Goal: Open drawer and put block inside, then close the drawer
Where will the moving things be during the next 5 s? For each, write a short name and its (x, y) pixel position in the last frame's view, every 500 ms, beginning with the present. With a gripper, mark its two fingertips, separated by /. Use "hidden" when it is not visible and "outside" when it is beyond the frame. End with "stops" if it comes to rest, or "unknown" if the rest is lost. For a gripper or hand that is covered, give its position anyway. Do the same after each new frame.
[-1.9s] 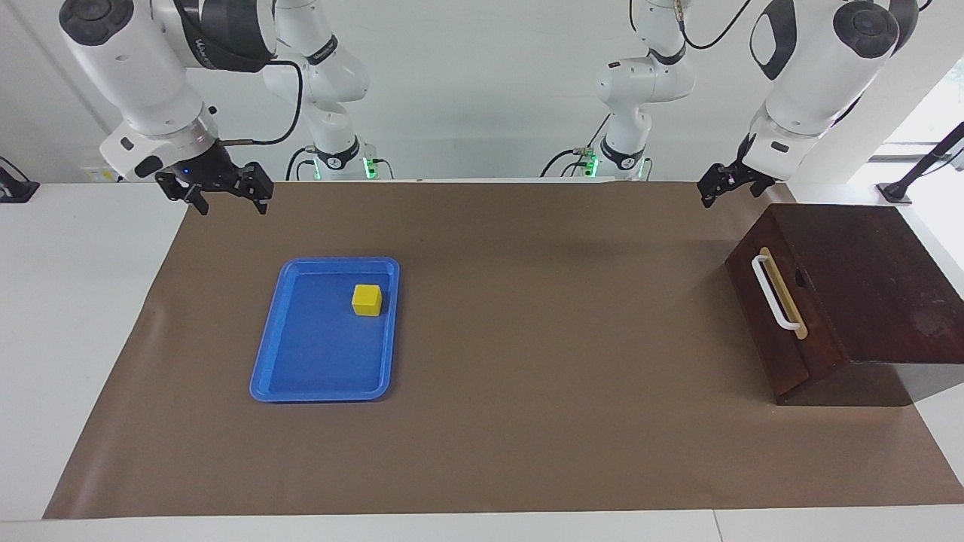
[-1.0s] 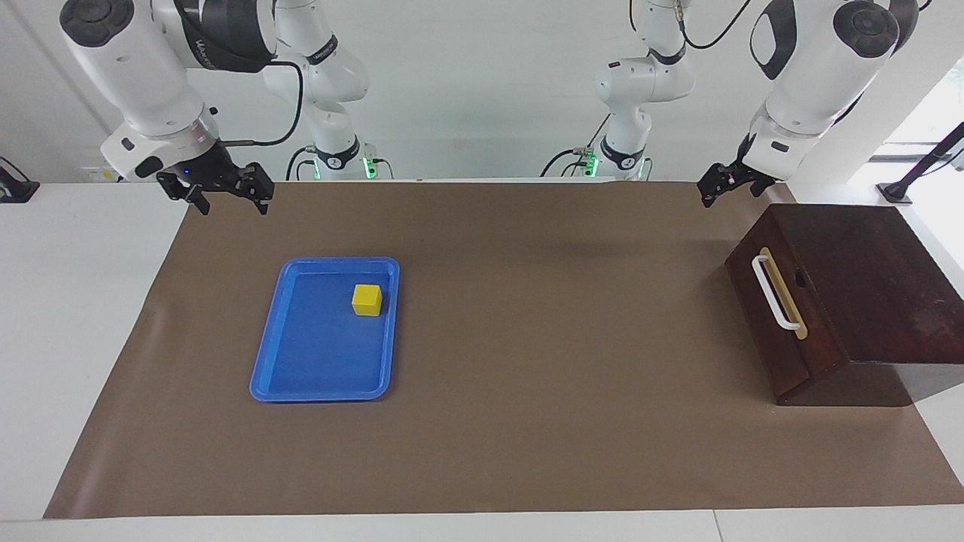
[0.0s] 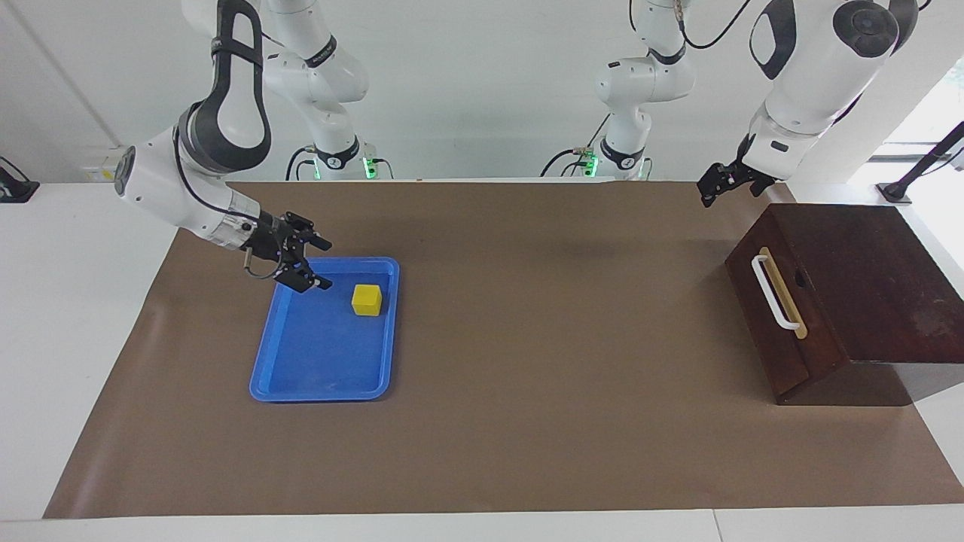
yellow block: (366, 300) (366, 300) (366, 300) (366, 300) (366, 300) (367, 297) (366, 297) (369, 295) (403, 273) (449, 258) (467, 259)
wooden drawer with white handle: (833, 297) (833, 297) (833, 297) (833, 297) (833, 297) (833, 297) (833, 297) (833, 297) (796, 297) (760, 297) (755, 297)
robot's left gripper: (708, 203)/(753, 193) (708, 203)/(753, 193) (708, 203)/(753, 193) (709, 204)/(754, 194) (714, 212)/(760, 202) (734, 259)/(785, 249) (738, 315)/(792, 311) (741, 316)/(794, 314) (723, 315)/(773, 311) (629, 309)/(675, 303) (630, 290)/(676, 278)
robot's right gripper: (330, 250)/(330, 285) (348, 269)/(344, 306) (356, 278)/(353, 316) (365, 276)/(364, 311) (363, 278)/(362, 312) (366, 283)/(365, 308) (366, 287)/(366, 307) (366, 288)/(366, 308) (385, 261)/(384, 285) (450, 245)/(451, 269) (464, 246)/(466, 270)

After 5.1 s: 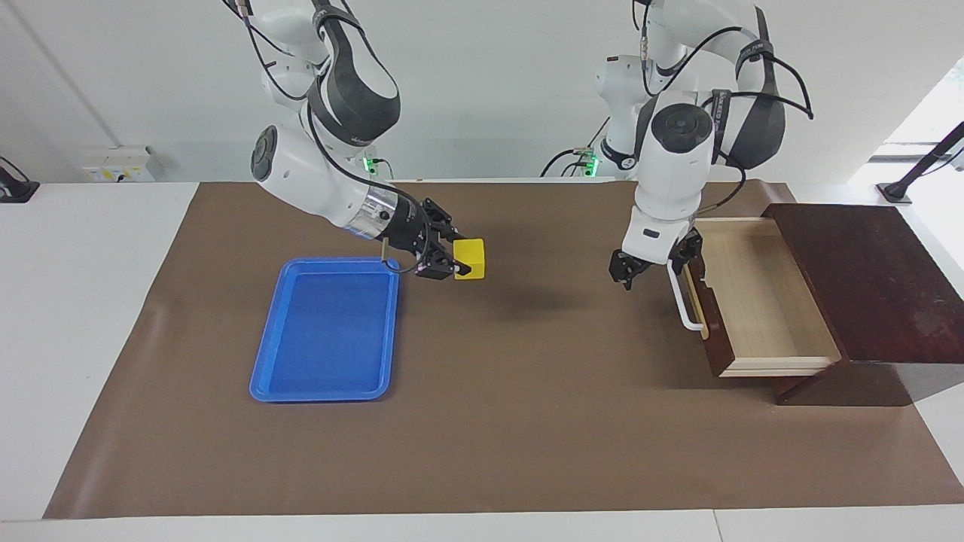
yellow block: (468, 259) (474, 258) (484, 255) (484, 254) (484, 254) (485, 254) (488, 252) (572, 246) (701, 257) (762, 268) (745, 274)
robot's left gripper: (628, 287)/(673, 272) (574, 280)/(589, 244) (530, 278)/(524, 241) (505, 269)/(501, 232) (501, 271)/(494, 235) (496, 270)/(492, 248) (498, 268)/(494, 246) (565, 263)/(560, 240) (730, 270)/(722, 246) (780, 281)/(771, 259) (754, 288)/(746, 267)
robot's right gripper: (466, 246)/(467, 270) (471, 245)/(472, 270) (482, 241)/(484, 265) (481, 242)/(483, 266) (481, 242)/(483, 265) (481, 242)/(484, 265) (480, 237)/(483, 268) (471, 235)/(472, 277) (384, 244)/(392, 282) (296, 235)/(334, 250) (235, 205)/(288, 203)

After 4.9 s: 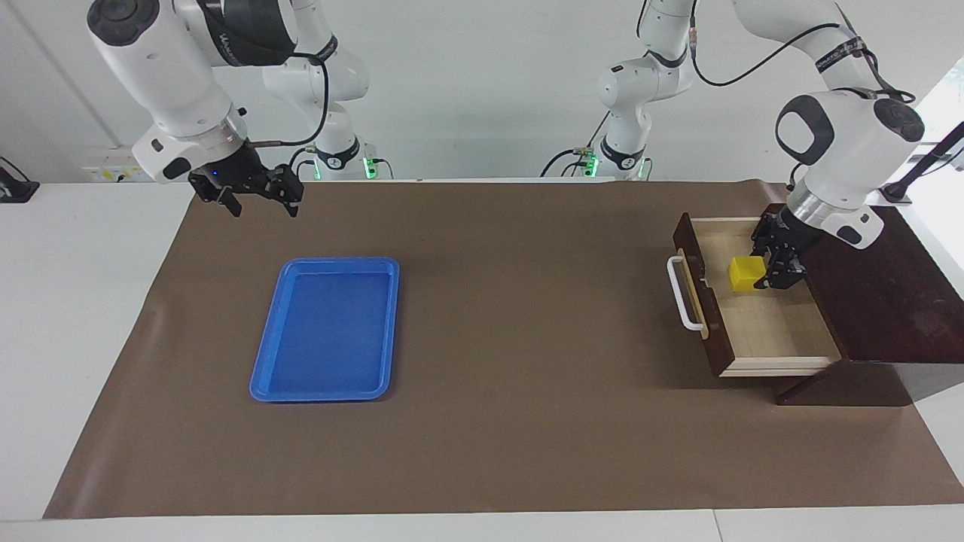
yellow block: (747, 274) (733, 274) (735, 282) (737, 282) (751, 282) (789, 283) hidden hidden hidden hidden hidden
wooden drawer with white handle: (755, 297) (755, 297) (755, 297) (756, 297) (771, 297) (809, 297) (833, 297) stops
robot's left gripper: (760, 287)/(752, 265) (744, 289)/(736, 267) (762, 284)/(747, 247) (688, 285)/(678, 248) (702, 299)/(691, 262) (766, 300)/(753, 263) (798, 300)/(782, 264) (774, 290)/(780, 254) (718, 240)/(761, 224) (711, 225)/(756, 216) (709, 214)/(755, 206)
robot's right gripper: (240, 212)/(292, 212) (229, 190)/(283, 187) (226, 201)/(279, 199) stops

